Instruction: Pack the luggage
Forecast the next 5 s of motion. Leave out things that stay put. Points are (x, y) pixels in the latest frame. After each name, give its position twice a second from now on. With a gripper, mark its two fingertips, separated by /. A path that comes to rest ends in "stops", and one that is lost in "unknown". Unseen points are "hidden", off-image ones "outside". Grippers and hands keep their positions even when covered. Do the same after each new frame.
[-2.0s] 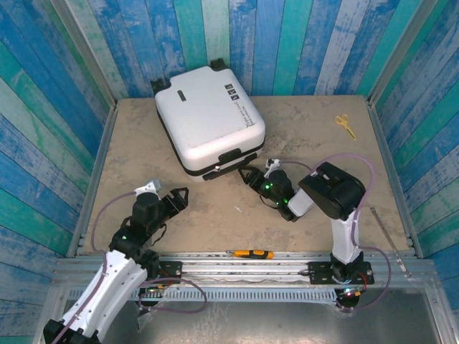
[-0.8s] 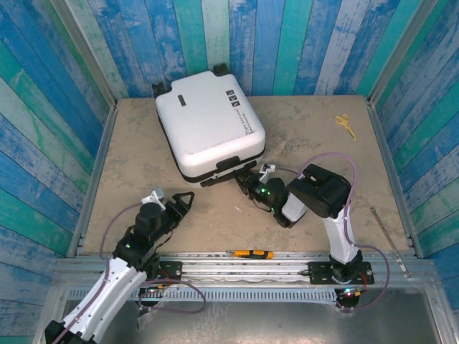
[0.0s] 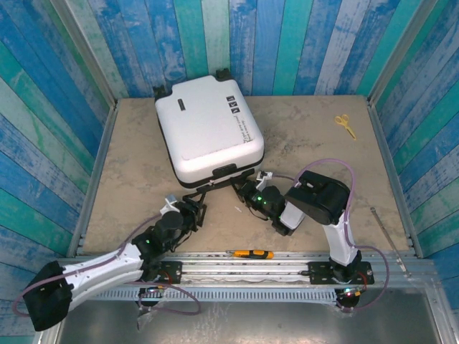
robot's left gripper: (205, 205)/(204, 192) (202, 191)/(207, 180) (211, 194)/(229, 192) (193, 203)/(217, 198) (205, 192)/(225, 189) (203, 189)/(220, 188) (199, 191)/(212, 189) (207, 185)/(215, 183) (216, 180)/(217, 180) (238, 181)/(238, 181) (211, 190)/(229, 188)

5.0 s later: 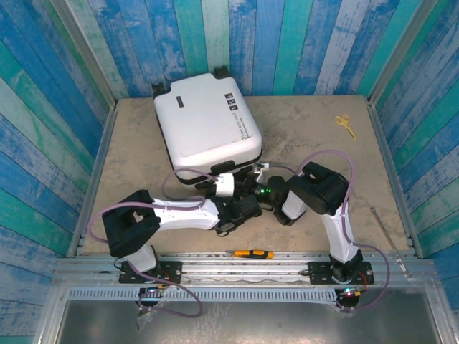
robot's left gripper: (211, 190)/(228, 189) (206, 185)/(221, 184) (207, 179)/(223, 178) (207, 177)/(222, 176) (207, 176)/(219, 175) (206, 175)/(215, 172) (209, 173)/(209, 173) (226, 168)/(227, 168) (236, 167)/(236, 167) (244, 165)/(244, 165) (245, 164)/(245, 164)

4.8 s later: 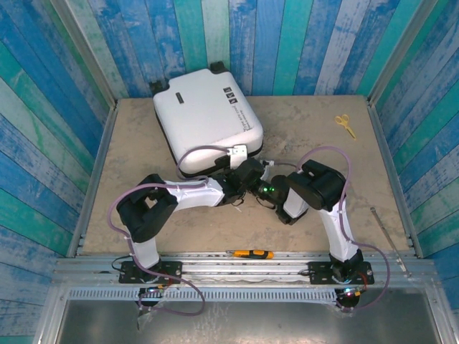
robot's left gripper: (244, 164)/(245, 164) (247, 165)/(258, 165) (229, 166)/(247, 169) (220, 203)/(233, 197) (227, 195)/(236, 186) (235, 189)/(239, 180) (231, 185)/(233, 178) (232, 181)/(232, 174) (227, 174)/(227, 169) (224, 175)/(224, 172) (215, 183)/(215, 180)
robot's right gripper: (234, 174)/(235, 175) (235, 180)/(236, 181) (239, 191)/(247, 191) (256, 180)/(266, 176) (257, 183)/(264, 178) (255, 183)/(263, 179) (254, 182)/(261, 177) (254, 182)/(262, 177) (255, 183)/(262, 178) (253, 181)/(261, 175) (245, 184)/(253, 177)

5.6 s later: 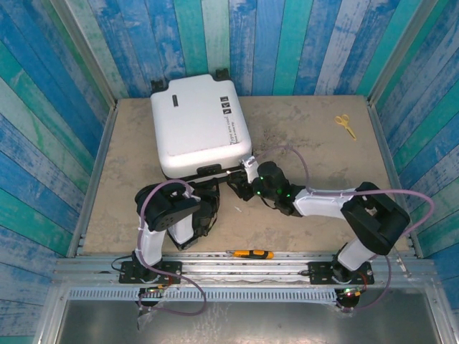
white hard-shell suitcase: (201, 129) (201, 129) (201, 128) (201, 128) (201, 128) (201, 128) (201, 128) (202, 128) (199, 130) (193, 135) (193, 134)
robot's left gripper: (216, 183)/(216, 180) (216, 182)/(216, 179) (217, 182)/(216, 179) (216, 182)/(216, 179) (216, 182)/(216, 180) (217, 182)/(217, 179) (217, 182)/(217, 179) (217, 183)/(217, 180) (211, 187)/(211, 185) (199, 191)/(200, 187) (201, 190)/(202, 186)
robot's right gripper: (228, 182)/(237, 176) (228, 183)/(236, 178) (226, 183)/(232, 179) (227, 182)/(234, 178) (228, 181)/(234, 178) (232, 178)/(234, 177) (228, 176)/(230, 175) (233, 175)/(233, 175) (247, 167)/(247, 167) (242, 176)/(254, 169) (215, 189)/(230, 180)

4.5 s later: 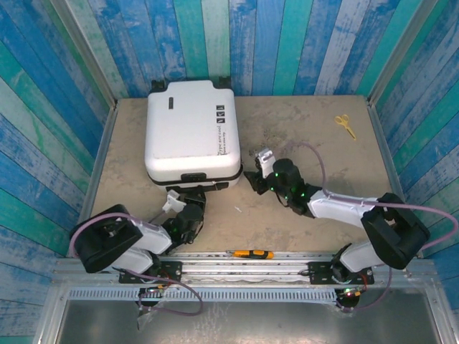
robot's left gripper: (200, 190)/(201, 187) (201, 190)/(202, 187) (201, 189)/(202, 186) (201, 188)/(201, 185) (205, 190)/(205, 186) (198, 194)/(198, 190) (185, 195)/(187, 191) (188, 190)/(189, 186) (188, 190)/(189, 186) (192, 188)/(193, 185) (194, 187)/(195, 184)
robot's right gripper: (245, 173)/(256, 166) (215, 189)/(231, 180) (212, 187)/(228, 179) (216, 179)/(224, 176) (226, 180)/(226, 180) (230, 178)/(230, 178) (257, 175)/(257, 175) (244, 186)/(256, 180) (214, 186)/(228, 176) (212, 185)/(228, 175) (220, 171)/(226, 169)

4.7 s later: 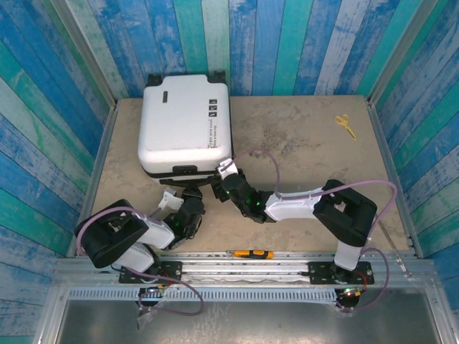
robot's left gripper: (194, 188)/(194, 184) (196, 187)/(197, 184) (203, 186)/(204, 182) (206, 184)/(206, 181) (206, 184)/(207, 181) (206, 184)/(207, 181) (208, 183)/(208, 180) stops
robot's right gripper: (212, 179)/(228, 171) (216, 178)/(216, 178) (226, 186)/(229, 184) (234, 179)/(246, 170) (226, 187)/(234, 176) (224, 181)/(233, 169) (225, 175)/(231, 167) (224, 164)/(228, 162) (248, 149)/(248, 149) (231, 172)/(241, 165) (217, 169)/(227, 163)

